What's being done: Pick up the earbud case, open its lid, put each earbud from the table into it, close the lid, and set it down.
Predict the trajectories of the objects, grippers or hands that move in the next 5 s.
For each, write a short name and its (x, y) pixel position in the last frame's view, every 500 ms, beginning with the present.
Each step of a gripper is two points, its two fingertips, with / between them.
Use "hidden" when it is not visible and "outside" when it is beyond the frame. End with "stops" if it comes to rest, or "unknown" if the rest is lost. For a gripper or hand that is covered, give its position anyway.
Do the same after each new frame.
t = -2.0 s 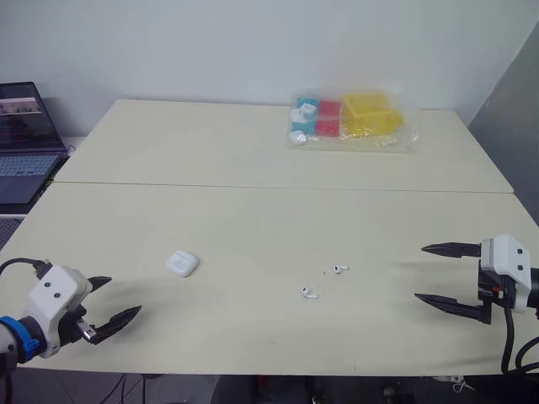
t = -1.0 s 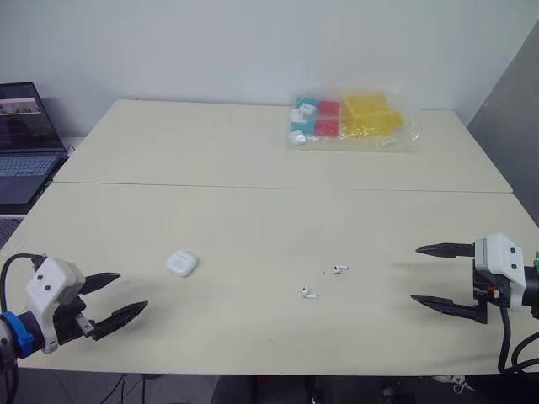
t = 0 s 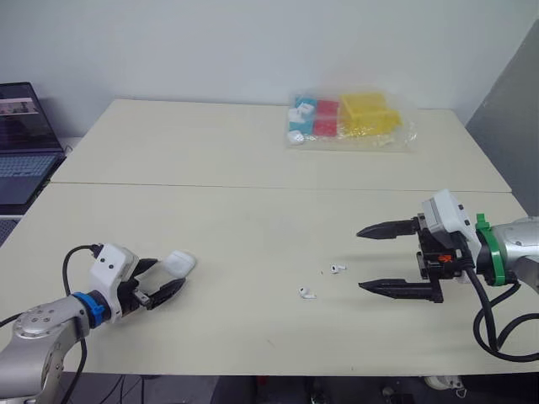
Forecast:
white earbud case: (182, 263) (182, 263) (182, 263) (233, 257) (303, 251) (315, 246) (314, 245) (312, 248) (342, 242) (338, 243) (328, 246)
left gripper: (158, 260)/(185, 279) (169, 251)/(195, 269) (173, 252)/(196, 270) (228, 244)/(245, 268) (304, 233)/(308, 268) (317, 229)/(319, 266) (317, 226)/(322, 263) (316, 220)/(324, 267) (278, 231)/(288, 268) (307, 221)/(317, 262) (316, 228)/(322, 260)
right gripper: (356, 235)/(358, 284) (351, 236)/(355, 287) (347, 232)/(351, 284) (350, 238)/(351, 286) (330, 246)/(318, 275) (319, 246)/(304, 261) (312, 245)/(305, 252) (310, 249)/(303, 255) (341, 237)/(335, 251) (336, 234)/(332, 251) (328, 237)/(324, 255)

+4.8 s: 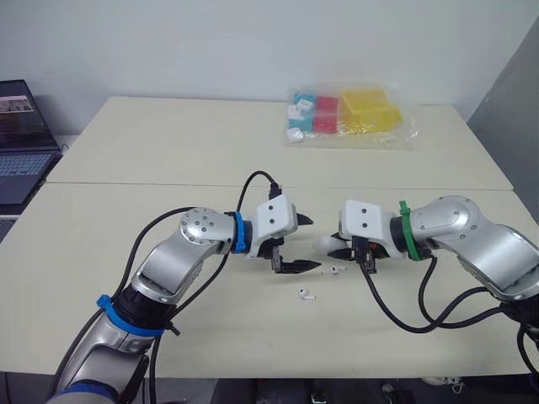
white earbud case: (330, 246) (324, 247) (323, 247) (322, 247) (319, 243) (316, 239) (310, 234) (293, 228) (277, 221) (264, 217) (267, 221)
left gripper: (313, 222)/(322, 264) (321, 237)/(323, 253) (319, 238)/(322, 254) (317, 239)/(320, 254) (313, 236)/(318, 251) (309, 233)/(315, 247) (303, 231)/(309, 243) (287, 227)/(294, 237) (270, 223)/(278, 232) (257, 221)/(266, 229) (260, 225)/(269, 233)
right gripper: (330, 237)/(327, 254) (324, 237)/(321, 256) (323, 238)/(320, 256) (322, 236)/(319, 256) (321, 225)/(318, 255) (319, 215)/(317, 254) (319, 208)/(318, 254) (324, 219)/(324, 262) (329, 230)/(330, 270) (333, 241)/(333, 278) (331, 253)/(331, 278)

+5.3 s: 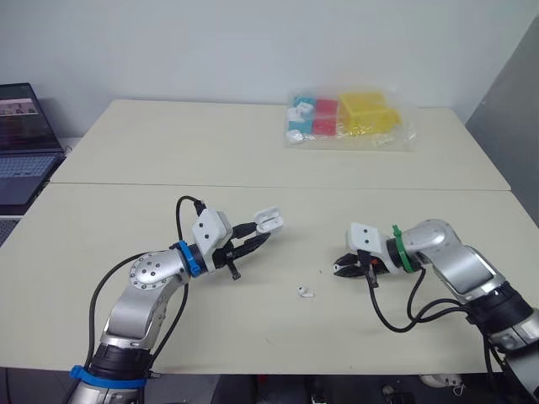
white earbud case: (269, 222) (271, 225) (268, 231) (266, 239) (268, 241) (268, 241) (279, 229) (290, 218) (301, 207) (301, 205) (299, 203)
white earbud: (339, 268) (403, 293) (414, 296) (417, 296) (417, 296) (415, 294) (377, 258) (339, 221) (302, 185) (307, 184) (309, 189)
left gripper: (261, 226)/(271, 234) (264, 228)/(274, 237) (260, 235)/(270, 244) (258, 242)/(268, 251) (259, 245)/(269, 253) (259, 245)/(269, 253) (270, 233)/(280, 242) (281, 221)/(291, 230) (292, 210)/(302, 219) (291, 206)/(302, 215) (291, 205)/(301, 215)
right gripper: (334, 264)/(334, 274) (395, 289)/(397, 300) (403, 283)/(406, 303) (418, 277)/(418, 300) (410, 285)/(412, 309) (408, 289)/(409, 299) (372, 251)/(371, 262) (335, 214)/(333, 225) (299, 177)/(295, 189) (305, 177)/(299, 187) (308, 181)/(302, 192)

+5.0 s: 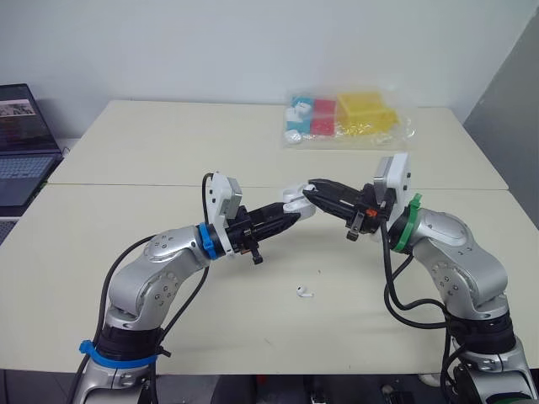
white earbud case: (299, 203) (300, 205) (289, 198) (280, 194) (279, 199) (278, 203) (278, 208) (278, 212) (278, 216) (281, 219) (283, 221)
white earbud: (309, 189) (307, 196) (296, 193) (288, 192) (287, 197) (286, 202) (286, 206) (286, 210) (286, 215) (289, 218) (291, 220)
white earbud: (304, 293) (304, 293) (304, 293) (308, 293) (326, 295) (344, 296) (365, 299) (389, 302) (413, 306) stops
left gripper: (291, 205)/(301, 215) (291, 207)/(303, 216) (281, 202)/(292, 211) (273, 199)/(284, 207) (272, 203)/(282, 212) (271, 207)/(281, 216) (270, 211)/(281, 220) (270, 215)/(281, 224) (270, 220)/(281, 228) (273, 223)/(284, 232) (275, 225)/(286, 234)
right gripper: (308, 181)/(302, 192) (306, 189)/(301, 200) (322, 217)/(316, 237) (335, 242)/(329, 269) (339, 262)/(335, 283) (342, 281)/(341, 296) (354, 290)/(356, 305) (378, 284)/(382, 309) (403, 278)/(408, 312) (412, 286)/(414, 315) (405, 295)/(407, 312)

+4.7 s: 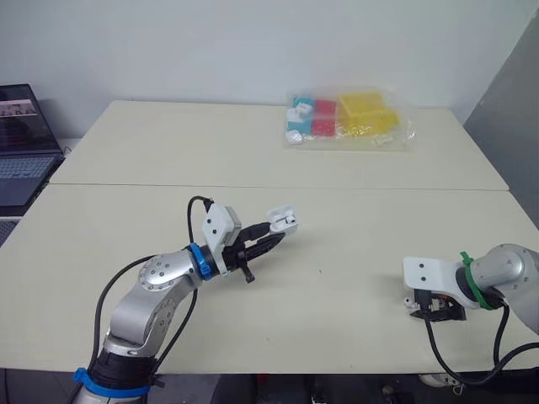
white earbud case: (283, 221) (283, 221) (285, 218) (296, 205) (297, 199) (297, 198) (297, 198) (296, 196) (299, 203) (312, 220) (316, 231)
white earbud: (291, 220) (291, 220) (293, 216) (304, 202) hidden hidden hidden hidden (307, 202) (320, 220) (323, 233)
white earbud: (411, 304) (408, 303) (388, 283) (314, 225) (291, 188) (291, 193) (291, 194) (291, 197) (296, 204) (306, 223) (309, 235)
left gripper: (275, 225)/(286, 234) (275, 226)/(286, 234) (277, 221)/(288, 230) (287, 209)/(299, 217) (289, 203)/(301, 211) (289, 202)/(300, 211) (289, 202)/(300, 211) (287, 200)/(298, 210) (290, 206)/(301, 215) (301, 221)/(312, 234) (305, 232)/(314, 246)
right gripper: (408, 290)/(410, 315) (403, 298)/(404, 310) (384, 276)/(384, 289) (311, 219)/(307, 231) (293, 181)/(286, 190) (291, 188)/(283, 196) (291, 188)/(284, 197) (292, 186)/(276, 203) (322, 166)/(309, 186) (327, 187)/(323, 193) (320, 209)/(318, 212)

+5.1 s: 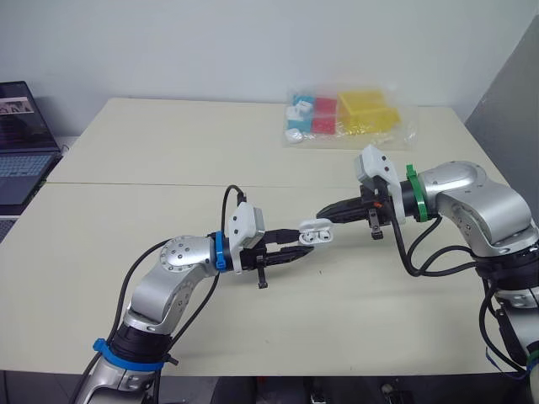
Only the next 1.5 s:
white earbud case: (316, 233) (315, 233) (313, 233) (292, 243)
left gripper: (305, 234)/(314, 247) (304, 231)/(313, 245) (303, 229)/(312, 242) (289, 242)/(294, 246)
right gripper: (318, 213)/(316, 216) (320, 229)/(318, 232) (322, 245)/(320, 248) (325, 251)/(324, 254)

